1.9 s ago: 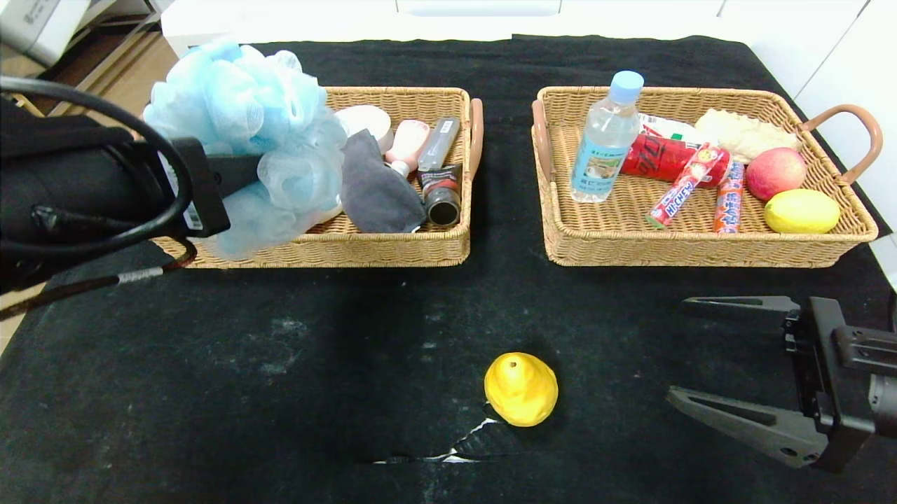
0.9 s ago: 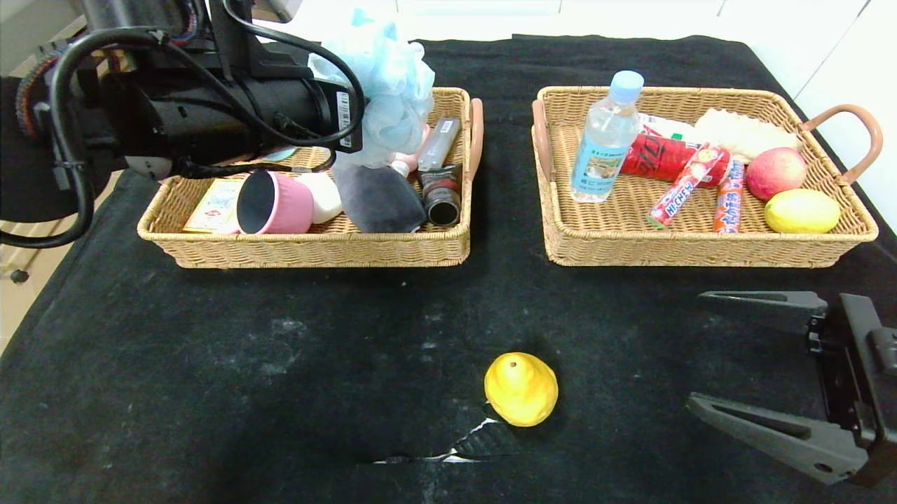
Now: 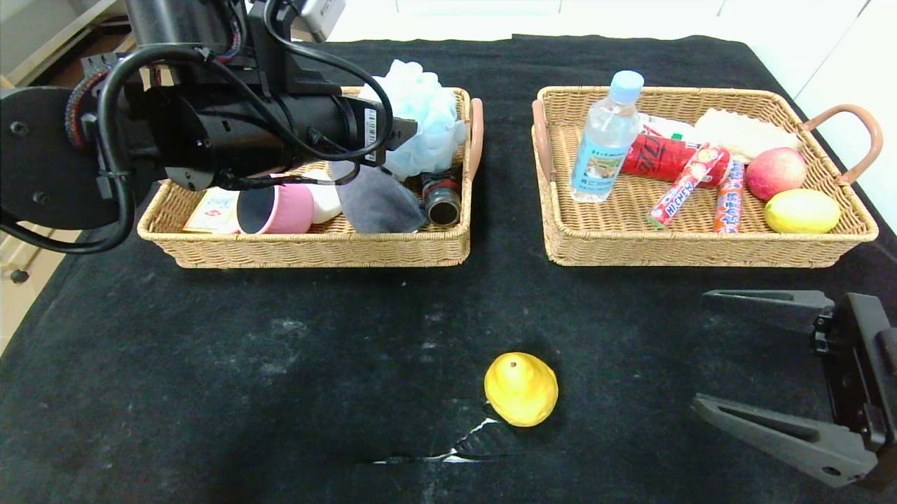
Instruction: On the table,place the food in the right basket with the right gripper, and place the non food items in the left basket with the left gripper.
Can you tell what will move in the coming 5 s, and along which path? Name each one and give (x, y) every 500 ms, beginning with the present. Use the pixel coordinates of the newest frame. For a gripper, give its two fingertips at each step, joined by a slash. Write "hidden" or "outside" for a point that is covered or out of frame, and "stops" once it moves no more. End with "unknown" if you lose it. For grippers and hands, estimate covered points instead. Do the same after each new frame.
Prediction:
robot's left gripper: (356, 109)/(418, 123) (347, 156)/(417, 177) (300, 242)/(376, 283) (260, 310)/(329, 390) (260, 316)/(327, 405) (249, 307)/(319, 396) (242, 300)/(313, 388) (231, 293)/(304, 382) stops
robot's right gripper: (709, 409)/(711, 309) (705, 410)/(708, 311) (697, 435)/(696, 329) (672, 446)/(683, 340) (607, 472)/(665, 372) (513, 461)/(610, 388) (484, 435)/(584, 380) (481, 403)/(578, 362) (475, 401)/(567, 364) (476, 396)/(563, 363) (473, 403)/(558, 369)

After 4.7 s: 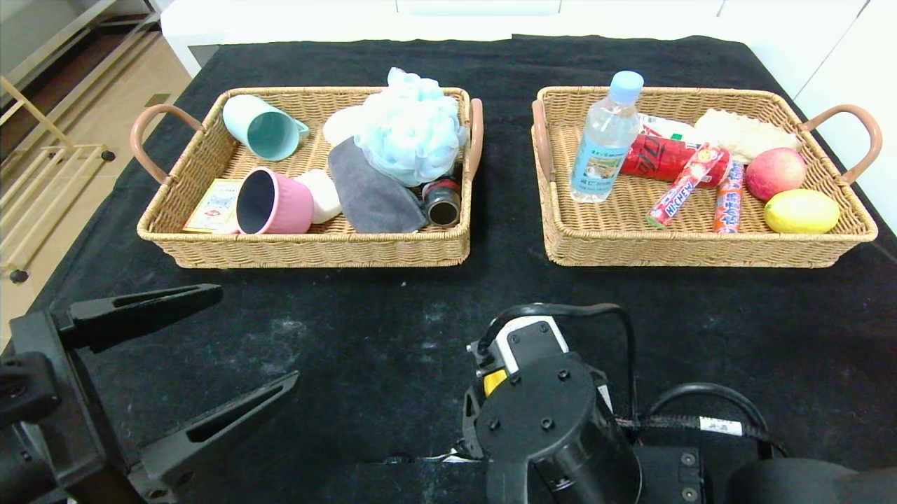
yellow pear: (520, 389) (520, 389) (520, 389) (520, 388) (521, 387) (526, 383) (591, 329) (656, 276) (720, 224) (778, 179) (769, 162)
robot's right gripper: (473, 401)/(558, 367) (477, 402)/(555, 371) (489, 396)/(547, 374) (488, 398)/(546, 376) (486, 401)/(544, 378) (489, 392)/(549, 369) (517, 355)/(582, 329) (589, 308)/(652, 277) (674, 252)/(738, 224) (729, 211)/(795, 192) (730, 174)/(792, 165)

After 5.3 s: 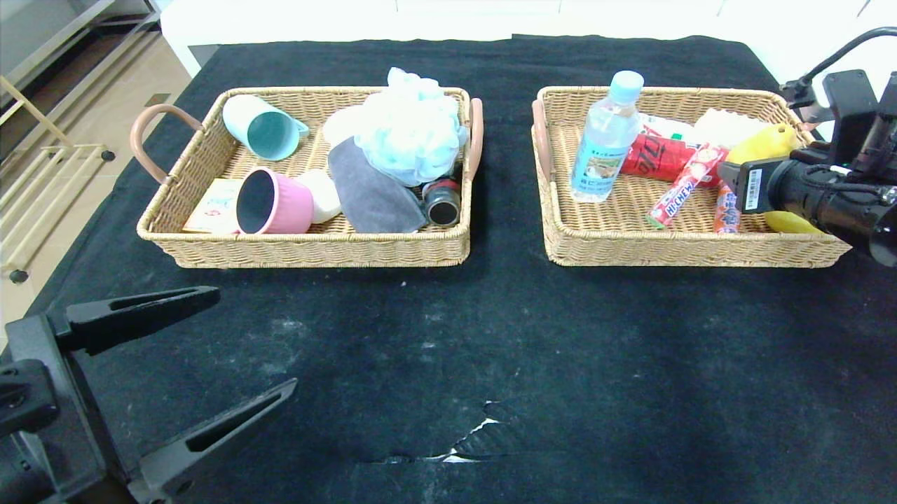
yellow pear: (761, 154) (758, 186) (764, 192) (770, 198) stops
robot's left gripper: (230, 297)/(303, 391) (231, 298)/(303, 392) (231, 299)/(303, 392) (227, 294)/(301, 384) (157, 283)/(247, 343) outside/(84, 419) outside outside outside outside outside
robot's right gripper: (725, 174)/(784, 167) (729, 172)/(797, 166) (726, 171)/(804, 164) (725, 176)/(808, 164) (767, 226)/(839, 205) outside outside outside outside outside outside

